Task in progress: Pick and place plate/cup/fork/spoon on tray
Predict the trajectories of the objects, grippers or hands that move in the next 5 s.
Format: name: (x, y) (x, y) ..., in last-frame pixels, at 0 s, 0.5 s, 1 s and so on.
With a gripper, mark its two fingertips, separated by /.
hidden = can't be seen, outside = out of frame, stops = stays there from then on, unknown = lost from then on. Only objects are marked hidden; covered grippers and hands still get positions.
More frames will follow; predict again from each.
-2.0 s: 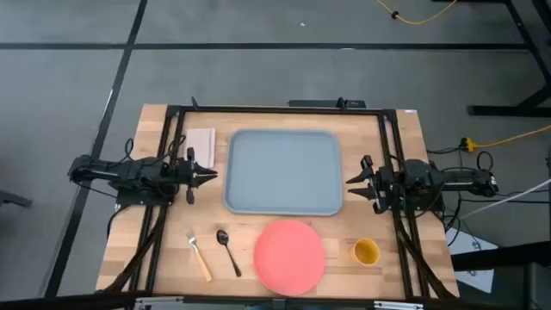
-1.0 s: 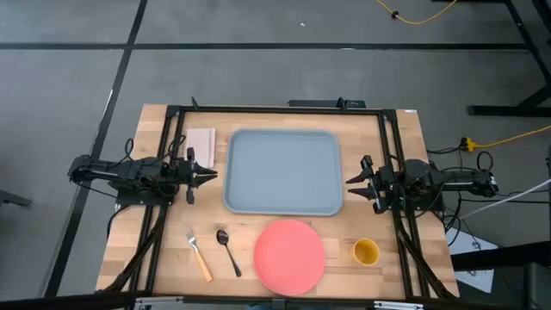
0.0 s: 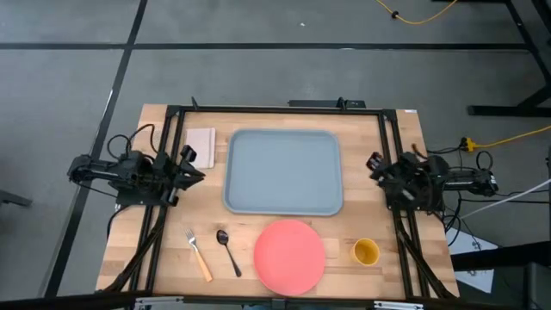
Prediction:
robot's left gripper: (205, 176)/(204, 178) (210, 200)/(209, 203) (212, 201)/(211, 204) (215, 196)/(214, 199) stops
robot's right gripper: (379, 182)/(372, 176) (402, 206)/(392, 200) (365, 211)/(364, 203) (371, 207)/(372, 199) (365, 228)/(365, 221) (372, 276)/(367, 270) (369, 281)/(363, 273) (362, 260)/(358, 252) (361, 249)/(357, 241) (360, 245)/(357, 238) (354, 236)/(354, 236)

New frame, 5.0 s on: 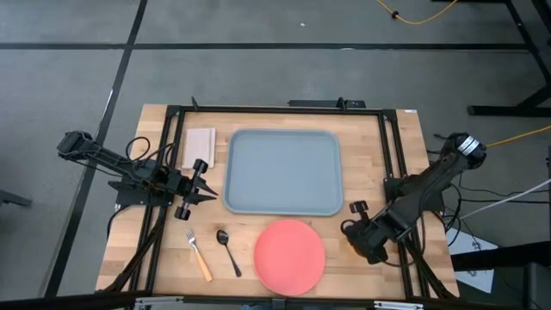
yellow cup: (361, 244) (326, 159) (317, 140) (322, 144) (327, 148) stops
robot's right gripper: (354, 236)/(354, 236) (334, 150)/(334, 150) (320, 133)/(320, 133) (328, 146)/(329, 146) (327, 147)/(329, 146) (328, 146)/(330, 145) (328, 146)/(330, 145) (328, 145)/(330, 143) (327, 144)/(329, 143) (328, 142)/(331, 140) (327, 137)/(333, 134)

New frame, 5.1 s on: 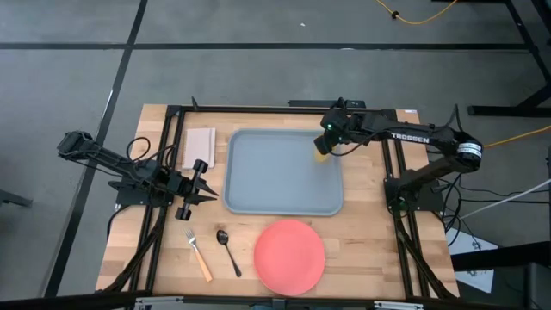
pink plate: (289, 257) (289, 257) (289, 257) (289, 257) (289, 257) (289, 257) (288, 257) (283, 259) (278, 252) (275, 208) (279, 177)
robot's right gripper: (327, 136)/(332, 133) (305, 151)/(306, 146) (296, 170)/(296, 166) (311, 223)/(313, 217) (319, 220)/(324, 217) (316, 235)/(322, 232) (312, 238)/(318, 234) (307, 243)/(312, 240) (304, 237)/(305, 236) (303, 200)/(303, 200) (307, 175)/(307, 175)

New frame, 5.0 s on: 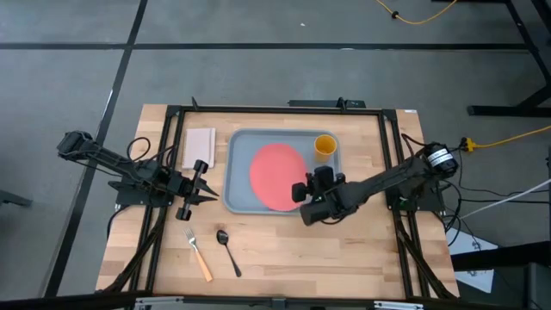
robot's right gripper: (307, 175)/(307, 175) (313, 177)/(316, 176) (317, 178)/(320, 177) (316, 179)/(321, 177) (305, 190)/(309, 188) (291, 197)/(295, 194) (290, 190)/(294, 187) (289, 182)/(293, 179) (275, 211)/(278, 207) (282, 234)/(284, 229) (302, 234)/(304, 229)

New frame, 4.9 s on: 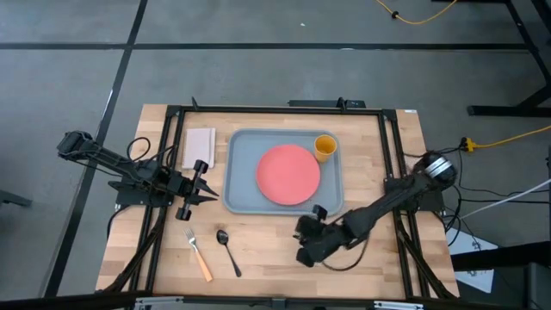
robot's left gripper: (218, 196)/(217, 199) (218, 197)/(217, 199) (218, 196)/(217, 199) (218, 196)/(217, 199) (218, 196)/(217, 199) (218, 196)/(217, 199) (218, 196)/(217, 199) (218, 197)/(217, 199) (218, 196)/(217, 199) (217, 195)/(216, 198) (219, 176)/(218, 179)
robot's right gripper: (293, 236)/(295, 231) (318, 228)/(320, 223) (331, 229)/(329, 223) (331, 208)/(329, 202) (336, 202)/(334, 196) (345, 195)/(344, 189) (347, 186)/(346, 180) stops

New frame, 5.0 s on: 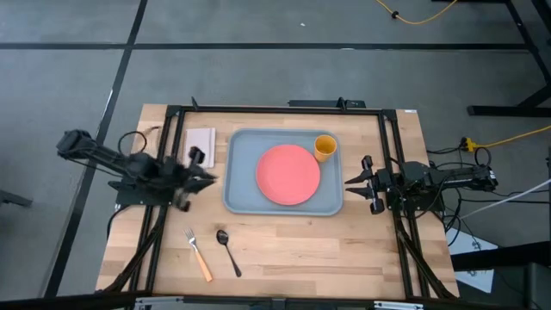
fork with wooden handle: (199, 256) (199, 256) (199, 256) (199, 256) hidden hidden hidden (220, 243) (228, 240) stops
robot's left gripper: (219, 176)/(218, 179) (241, 203)/(241, 206) (231, 246)/(232, 247) (226, 267)/(228, 267) (224, 270)/(226, 270) (187, 262)/(189, 263) (191, 257)/(193, 258) (209, 245)/(211, 246) (228, 233)/(229, 234) (221, 244)/(223, 245) (219, 248)/(221, 249)

